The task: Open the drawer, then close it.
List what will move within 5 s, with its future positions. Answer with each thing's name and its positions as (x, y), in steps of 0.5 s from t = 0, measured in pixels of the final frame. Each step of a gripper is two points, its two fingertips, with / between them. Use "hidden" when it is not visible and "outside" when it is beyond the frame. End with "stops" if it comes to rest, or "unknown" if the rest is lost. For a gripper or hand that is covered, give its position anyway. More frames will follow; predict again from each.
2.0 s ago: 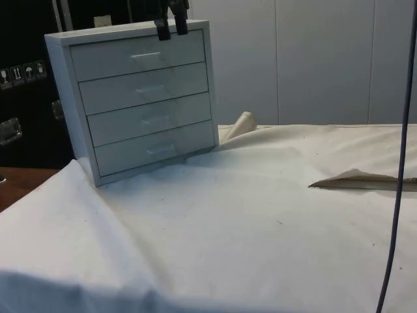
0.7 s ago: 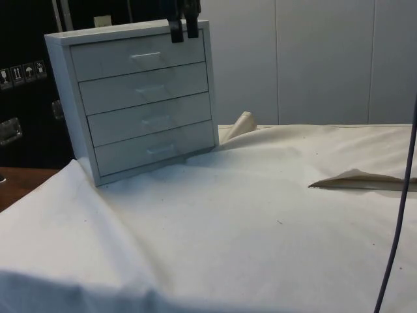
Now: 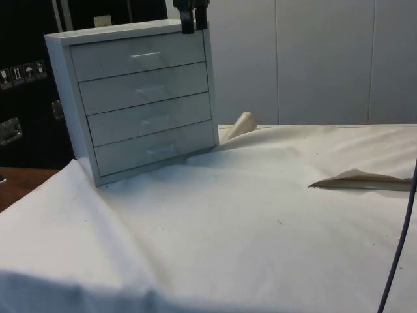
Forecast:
black two-finger gripper: (188, 32)/(202, 28) (197, 32)/(210, 24) (196, 36)/(208, 22) (195, 41)/(205, 22) (194, 47)/(203, 24) (195, 50)/(200, 26) (196, 52)/(199, 34) (195, 58)/(199, 45) (194, 61)/(199, 50) (183, 63)/(189, 52) (174, 63)/(180, 53)

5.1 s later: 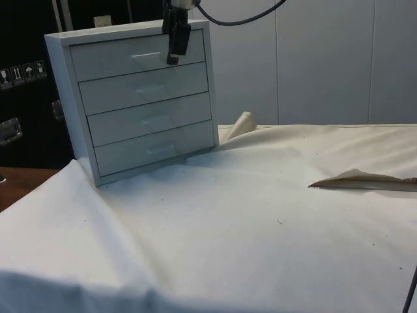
black two-finger gripper: (172, 63)/(178, 53) (170, 61)/(177, 52) (161, 61)/(169, 52) (156, 62)/(163, 54) (155, 64)/(160, 56) (158, 67)/(163, 59) (155, 73)/(157, 65) (152, 77)/(153, 68) (149, 76)/(149, 66) (146, 70)/(146, 60) (146, 64)/(146, 57)

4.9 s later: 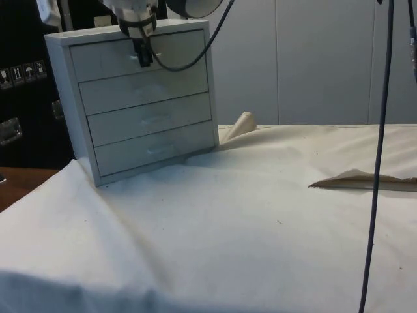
white metal drawer with handle: (138, 55) (139, 54) (141, 53) (142, 55) (143, 56) (143, 57) (144, 58) (145, 57) (145, 54) (149, 58) (151, 60)
black two-finger gripper: (145, 65)/(146, 57) (147, 63)/(148, 57) (149, 63)/(150, 56) (151, 64)/(154, 57) (153, 65)/(157, 58) (154, 65)/(160, 59) (157, 64)/(163, 59) (159, 64)/(165, 59) (158, 62)/(164, 59) (165, 67)/(172, 63) (169, 68)/(176, 66)

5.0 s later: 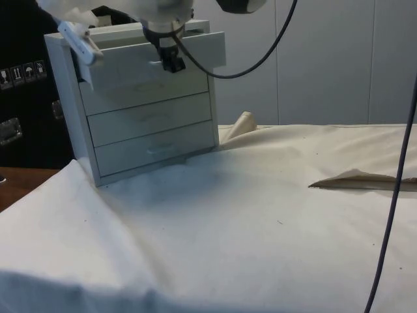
white metal drawer with handle: (151, 60) (151, 55) (153, 61) (154, 68) (155, 75) (156, 81) stops
black two-finger gripper: (169, 68)/(176, 66) (169, 64)/(176, 61) (171, 69)/(180, 67) (179, 72)/(188, 71) (186, 74)/(197, 76) (191, 77)/(204, 80) (191, 83)/(203, 84) (195, 98)/(204, 98) (196, 116)/(204, 115) (193, 126)/(200, 125) (189, 120)/(195, 120)

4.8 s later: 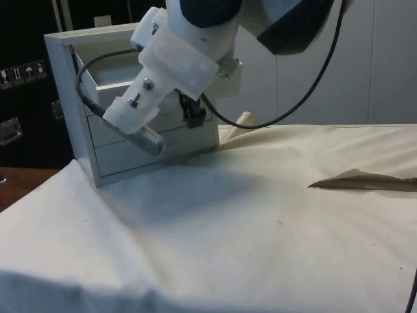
white metal drawer with handle: (156, 81) (156, 81) (155, 79) (154, 70) (151, 61) (147, 58) (143, 56) (140, 55) stops
black two-finger gripper: (190, 124)/(197, 123) (186, 114)/(194, 115) (183, 106)/(189, 106) (176, 90)/(181, 90) (166, 74)/(171, 74) (156, 69)/(160, 69) (148, 66)/(153, 66) (143, 65)/(148, 64) (140, 59)/(145, 59) (140, 45)/(144, 45) (139, 27)/(144, 27)

